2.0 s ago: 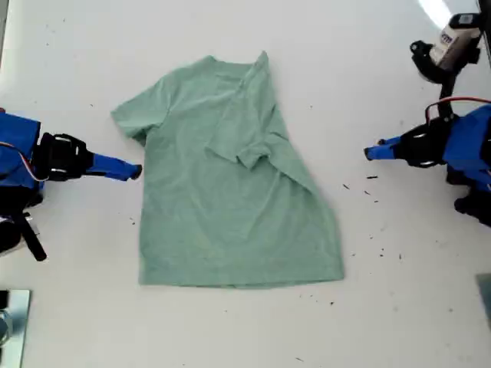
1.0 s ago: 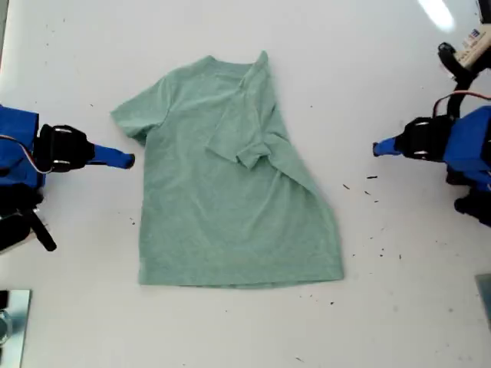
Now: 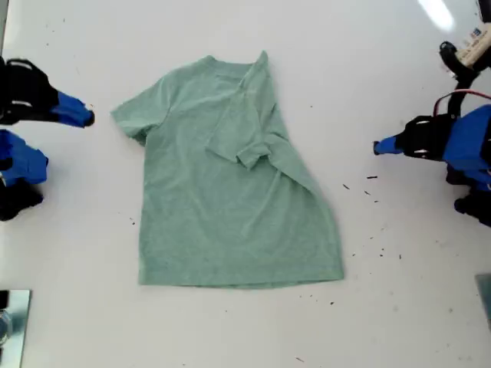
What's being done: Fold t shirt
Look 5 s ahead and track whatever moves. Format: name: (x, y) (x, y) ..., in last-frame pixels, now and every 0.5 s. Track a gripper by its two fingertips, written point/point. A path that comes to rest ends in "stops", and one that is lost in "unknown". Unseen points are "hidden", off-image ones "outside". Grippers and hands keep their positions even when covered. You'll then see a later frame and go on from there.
green t-shirt: (229, 182) (229, 182) (229, 182) (229, 182) (229, 182) (232, 182) (240, 192) stops
robot's left gripper: (93, 124)/(93, 124) (105, 97)/(124, 94) (117, 101)/(140, 97) (120, 121)/(140, 117) (147, 101)/(147, 101) (170, 71)/(170, 71) (235, 115)/(235, 115) (258, 107)/(269, 109) (154, 121)/(154, 121) (131, 150)/(131, 150) (131, 150)/(131, 150)
robot's right gripper: (382, 149)/(380, 148) (381, 150)/(379, 150) (381, 150)/(379, 150) (381, 150)/(379, 150) (381, 151)/(379, 151) (381, 152)/(379, 151) (381, 152)/(379, 151) (381, 153)/(379, 153) (380, 151)/(378, 151) (390, 155)/(388, 155) (369, 168)/(339, 177)

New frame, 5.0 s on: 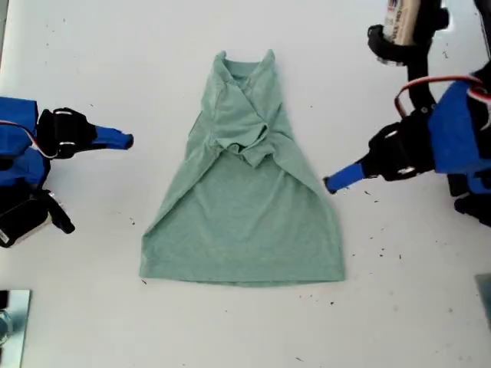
green t-shirt: (244, 192) (244, 192) (245, 192) (246, 191) (249, 189) (242, 185) (237, 183) stops
robot's left gripper: (131, 150)/(131, 150) (131, 151)/(131, 151) (131, 151)/(131, 151) (131, 153)/(131, 153) (131, 153)/(131, 153) (131, 153)/(131, 153) (131, 153)/(131, 153) (131, 153)/(131, 153) (129, 157)/(129, 157) (120, 203)/(120, 203) (147, 227)/(172, 231)
robot's right gripper: (369, 168)/(339, 177) (362, 225)/(326, 233) (354, 247)/(328, 250) (347, 245)/(347, 245) (336, 230)/(336, 230) (285, 237)/(285, 237) (231, 240)/(216, 252) (312, 197)/(298, 208) (372, 167)/(370, 167) (372, 161)/(370, 162) (374, 156)/(373, 156)

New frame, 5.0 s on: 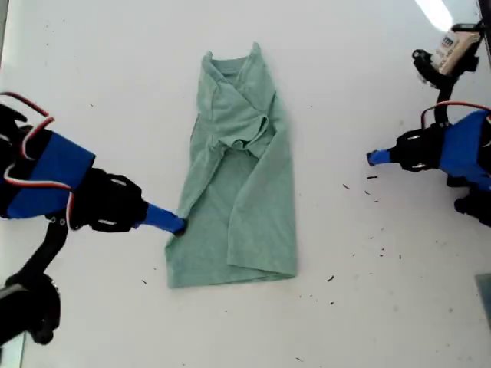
green t-shirt: (236, 182) (236, 182) (230, 182) (241, 187) (253, 193) (266, 198) stops
robot's left gripper: (147, 227)/(172, 231) (156, 231)/(178, 236) (166, 241)/(167, 241) (180, 205)/(180, 205) (259, 242)/(264, 245) (279, 251)/(293, 262) (275, 250)/(290, 261) (215, 216)/(216, 217) (122, 191)/(122, 191) (125, 192)/(125, 192) (169, 234)/(169, 234)
robot's right gripper: (374, 156)/(373, 156) (374, 155)/(372, 156) (374, 155)/(372, 156) (374, 155)/(372, 156) (374, 155)/(372, 156) (374, 155)/(372, 156) (374, 155)/(372, 156) (375, 156)/(373, 156) (375, 156)/(373, 156) (374, 159)/(373, 159) (371, 180)/(367, 182)

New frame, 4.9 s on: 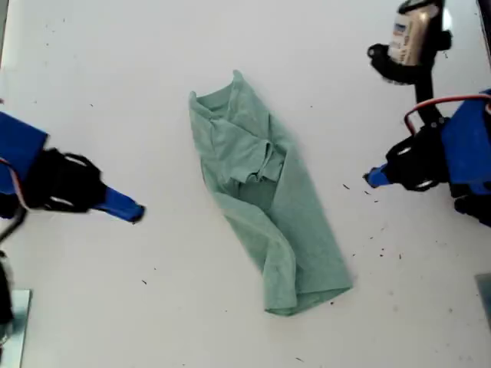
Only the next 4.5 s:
green t-shirt: (269, 197) (269, 197) (270, 197) (269, 197) (263, 201) (258, 217) (240, 174) (227, 148) (225, 143) (225, 143)
robot's left gripper: (146, 221)/(146, 221) (246, 281)/(263, 295) (264, 277)/(278, 287) (269, 277)/(279, 284) (267, 287)/(267, 288) (261, 317)/(262, 318) (241, 187)/(242, 187) (165, 101)/(176, 97) (137, 143)/(141, 140) (133, 172)/(139, 170)
robot's right gripper: (374, 175)/(372, 176) (374, 216)/(353, 240) (355, 242)/(335, 262) (332, 255)/(316, 269) (309, 276)/(307, 278) (295, 287)/(294, 289) (255, 152)/(248, 159) (328, 42)/(310, 39) (386, 116)/(368, 116) (382, 144)/(368, 143)

